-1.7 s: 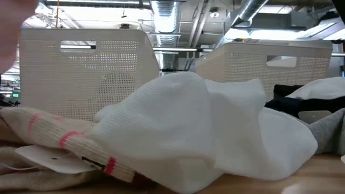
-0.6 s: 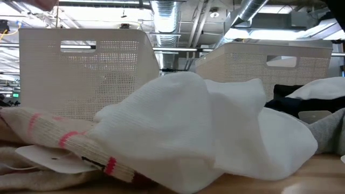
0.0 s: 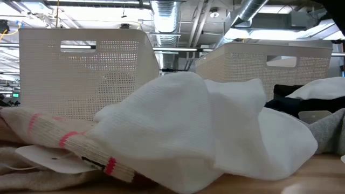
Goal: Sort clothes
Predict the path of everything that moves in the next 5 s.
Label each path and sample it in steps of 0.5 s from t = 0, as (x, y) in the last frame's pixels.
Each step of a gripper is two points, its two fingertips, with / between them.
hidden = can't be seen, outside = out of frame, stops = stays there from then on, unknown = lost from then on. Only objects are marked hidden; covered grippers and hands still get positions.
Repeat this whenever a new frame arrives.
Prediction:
pink sock: hidden hidden hidden hidden hidden hidden hidden (125, 23) (123, 36) hidden hidden
robot's left gripper: outside outside outside outside outside (33, 16)/(17, 10) (46, 25)/(34, 21) (50, 42)/(39, 39) (53, 49)/(42, 47) stops
robot's right gripper: outside outside outside outside outside outside outside (123, 4)/(123, 4) (122, 29)/(122, 29) (119, 45)/(120, 45) (124, 56)/(125, 56)

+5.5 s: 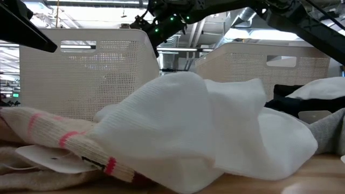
robot's left gripper: (54, 47)/(43, 44) (55, 48)/(44, 44) (59, 49)/(49, 46) (58, 49)/(49, 45) (58, 48)/(49, 45) (59, 48)/(48, 45) (59, 47)/(48, 44) (59, 47)/(48, 44) (59, 46)/(48, 43) (59, 44)/(48, 41) (34, 31)/(1, 20)
robot's right gripper: (122, 53)/(128, 57) (137, 56)/(142, 59) (136, 43)/(140, 47) (143, 2)/(145, 9) outside outside outside outside outside outside outside/(85, 8)

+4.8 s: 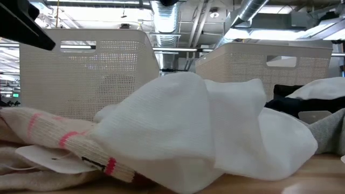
beige socks with red stripes: (59, 150) (59, 150) (58, 149) (57, 146) (56, 140) (56, 140) (57, 143) (56, 134) (56, 120) (65, 92) (67, 46)
white ankle socks: (201, 130) (201, 130) (208, 134) (216, 137) (208, 129) (207, 129) (208, 131) (206, 130) (204, 128) (209, 122) (198, 134)
robot's left gripper: (51, 44)/(34, 40) (18, 28)/outside (18, 54)/outside (26, 48)/outside (29, 37)/outside (27, 37)/outside (26, 37)/outside (26, 28)/outside (40, 28)/outside (30, 12)/outside outside
robot's right gripper: outside outside/(55, 19) (69, 124)/(74, 126) (109, 156)/(108, 150) (106, 140)/(106, 138) (108, 130)/(106, 128) (83, 99)/(85, 102) (77, 122)/(78, 120) (62, 89)/(62, 89) (87, 56)/(87, 56) (95, 6)/(95, 6)

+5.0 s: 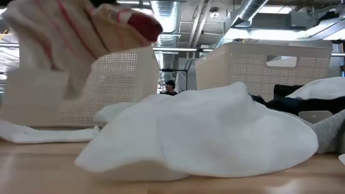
beige socks with red stripes: (67, 46) (111, 16) (113, 2) (124, 5) (123, 5) (121, 23) hidden hidden hidden hidden hidden
robot's left gripper: outside (40, 9)/outside (60, 21)/(34, 16) (75, 30)/(56, 25) (68, 32)/(46, 25) (66, 33)/(42, 25) (65, 33)/(41, 25) (66, 33)/(43, 25) (66, 34)/(43, 25) (69, 29)/(46, 21) (71, 22)/(47, 12)
robot's right gripper: (95, 6)/(95, 6) outside outside outside outside (119, 19)/(119, 19) (117, 33)/(117, 33) (119, 34)/(119, 35) (118, 33)/(120, 37) (125, 6)/(126, 12) outside

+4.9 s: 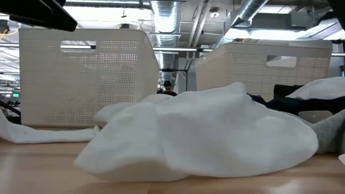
white sock: (32, 131) (32, 131) (32, 131) (32, 131) (32, 131) (33, 131) (34, 129) (30, 124) (34, 107) (57, 78) (84, 55)
robot's left gripper: (72, 24)/(49, 15) outside (76, 33)/(42, 20) (50, 92)/(20, 92) (12, 118)/outside (11, 120)/outside (3, 121)/outside outside (28, 76)/(28, 76) (78, 18)/(78, 18) outside
robot's right gripper: outside outside outside outside outside outside outside outside outside/(332, 1) outside/(212, 12) outside/(168, 8)

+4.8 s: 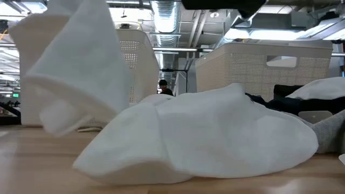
white sock: (74, 62) (98, 44) (122, 26) (130, 22) (129, 25) (126, 22) (120, 15) (117, 7) (122, 6) (127, 5) (125, 11)
robot's left gripper: outside outside outside outside outside outside outside (52, 9)/(33, 7) (56, 31)/(40, 31) (57, 39)/(38, 37) (60, 33)/(42, 31)
robot's right gripper: outside/(179, 8) outside outside outside outside outside outside outside outside outside outside

